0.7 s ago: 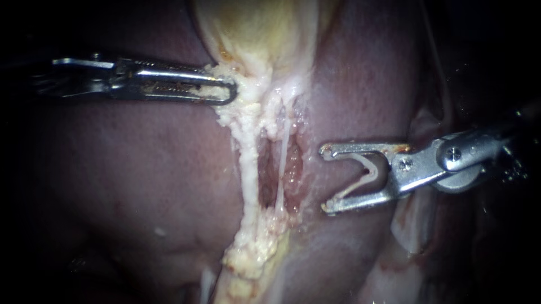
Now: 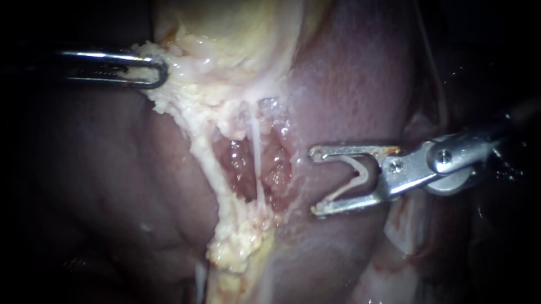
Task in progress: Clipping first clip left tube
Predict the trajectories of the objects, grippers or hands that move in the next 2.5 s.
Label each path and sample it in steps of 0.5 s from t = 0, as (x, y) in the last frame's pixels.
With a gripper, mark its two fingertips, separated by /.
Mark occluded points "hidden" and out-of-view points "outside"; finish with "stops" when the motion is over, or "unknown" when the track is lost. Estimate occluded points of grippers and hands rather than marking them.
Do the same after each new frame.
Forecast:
white surgical clip: (342, 181) (305, 190) (268, 198) (247, 208) (236, 219) (227, 228)
yellowish gallbladder: (225, 51) (231, 51) (238, 51) stops
left gripper: (167, 73)/(163, 67) (178, 72)/(174, 66) (189, 71)/(185, 65) (192, 70)/(188, 64) (190, 71)/(185, 65) (188, 71)/(183, 65)
right gripper: (311, 154)/(314, 210) (276, 165)/(277, 219) (241, 176)/(240, 228) (219, 191)/(218, 234) (207, 209)/(206, 238) (198, 223)/(196, 241)

